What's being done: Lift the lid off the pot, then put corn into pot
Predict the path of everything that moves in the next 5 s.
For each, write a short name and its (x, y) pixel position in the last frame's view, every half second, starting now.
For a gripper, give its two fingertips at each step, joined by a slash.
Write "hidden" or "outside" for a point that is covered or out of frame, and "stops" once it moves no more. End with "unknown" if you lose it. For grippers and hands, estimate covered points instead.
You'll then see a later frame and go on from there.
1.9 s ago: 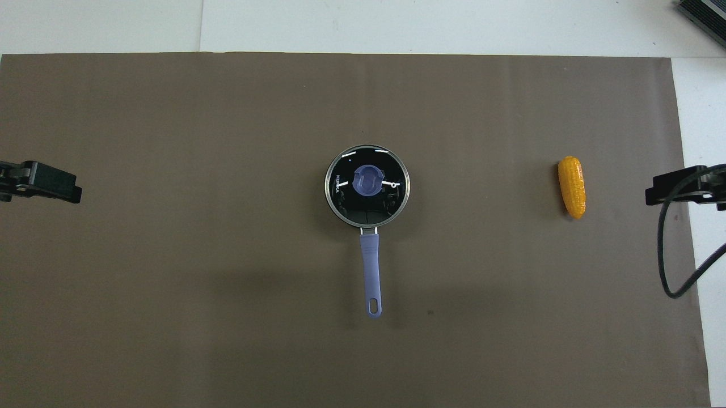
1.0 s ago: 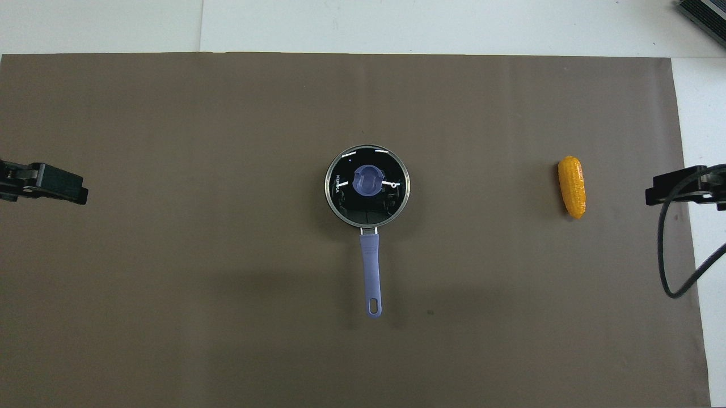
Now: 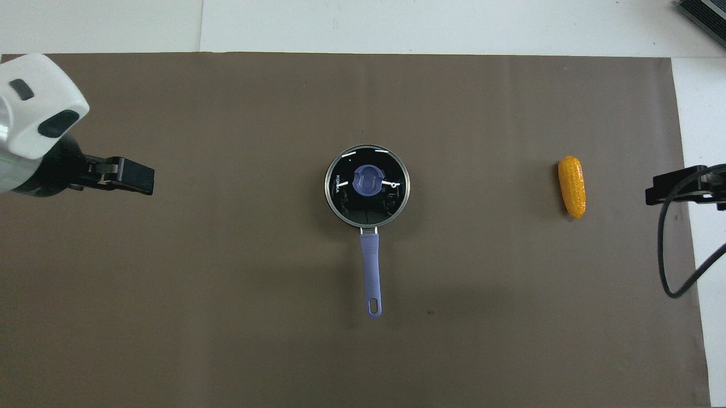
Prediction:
glass lid with blue knob: (368, 186) (368, 186) (368, 186) (368, 186) (368, 186) (368, 186) (368, 186) (367, 186) (364, 184) (333, 172) (243, 157)
robot's left gripper: (200, 180)/(138, 178) (297, 172)/(243, 169) (362, 171)/(314, 172) (386, 176)/(341, 176) (388, 176)/(344, 177) (387, 178)/(345, 179) (388, 180)/(348, 181) (382, 181)/(352, 182) (376, 183)/(346, 184) (347, 161)/(314, 165) (250, 147)/(217, 150)
robot's right gripper: (716, 202)/(649, 197) (716, 202)/(649, 197) (716, 202)/(649, 197) (716, 202)/(649, 197) (703, 180)/(640, 175) (649, 154)/(599, 147) (612, 159)/(569, 156) (586, 171)/(547, 172) (583, 173)/(546, 175) (582, 180)/(550, 182) (576, 182)/(561, 183)

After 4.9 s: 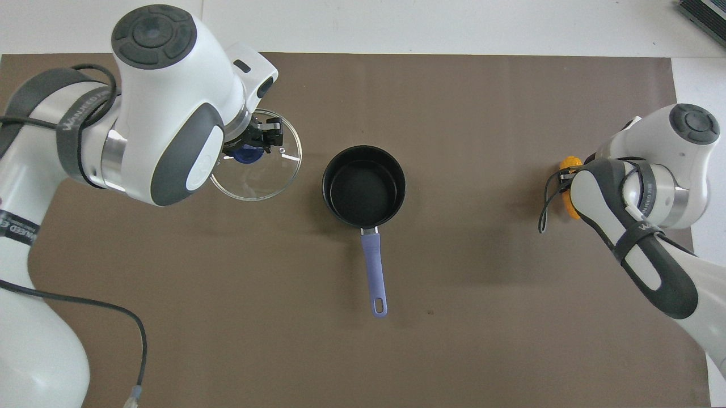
glass lid with blue knob: (255, 155) (179, 168) (170, 192) (162, 211) stops
yellow corn cob: (573, 187) (573, 161) (504, 156) (440, 152) (397, 158) (360, 175) (361, 180) (362, 186) stops
robot's left gripper: (264, 146)/(230, 150) (178, 166)/(146, 165) (158, 198)/(129, 195) (171, 208)/(132, 203) (149, 185)/(102, 180) (107, 171)/(49, 167) (77, 182)/(13, 178) stops
robot's right gripper: (575, 186)/(559, 187) (580, 159)/(563, 157) (498, 160)/(481, 153) (422, 154)/(406, 145) (373, 181)/(358, 173) (369, 178)/(355, 169) (366, 184)/(352, 176) (373, 191)/(351, 179) (380, 187)/(345, 167) (402, 155)/(363, 134) (509, 145)/(466, 127)

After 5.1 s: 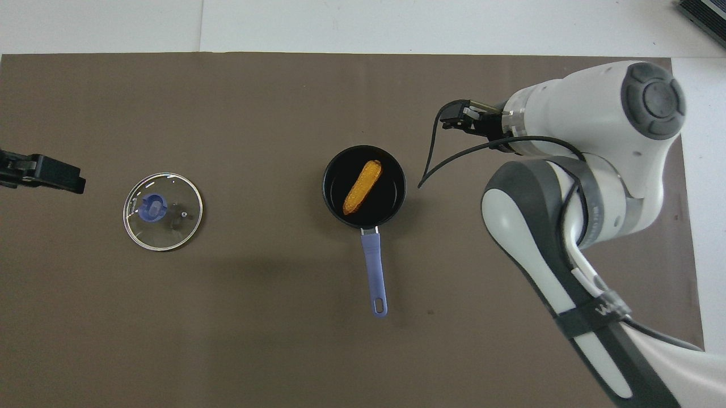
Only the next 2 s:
robot's right gripper: (523, 147)/(479, 129) (623, 169)/(570, 154) (715, 183)/(650, 177) outside/(666, 187) outside/(663, 208)

